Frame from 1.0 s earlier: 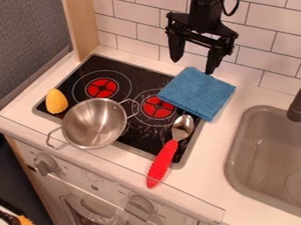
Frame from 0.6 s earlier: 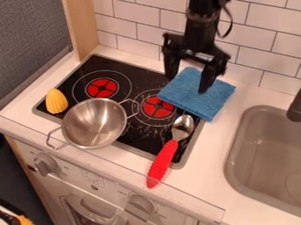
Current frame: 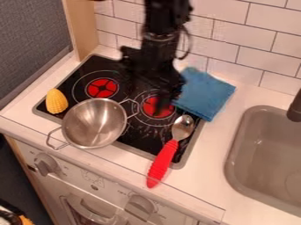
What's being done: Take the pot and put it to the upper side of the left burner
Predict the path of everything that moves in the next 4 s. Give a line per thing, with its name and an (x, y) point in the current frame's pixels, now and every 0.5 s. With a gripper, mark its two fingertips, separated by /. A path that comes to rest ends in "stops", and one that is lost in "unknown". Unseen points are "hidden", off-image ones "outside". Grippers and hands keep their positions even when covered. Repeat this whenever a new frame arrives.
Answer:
steel pot: (94, 124) (94, 124) (96, 123) (99, 121) (101, 102) (103, 78) (103, 64) (103, 63) (109, 63)
black robot gripper: (127, 95)/(159, 113) (111, 117)/(142, 132) (108, 129)/(132, 143) (116, 129)/(126, 135) (118, 108)/(125, 113) (118, 83)/(125, 86) (118, 67)/(124, 70) (116, 61)/(126, 65) (113, 47)/(135, 54)

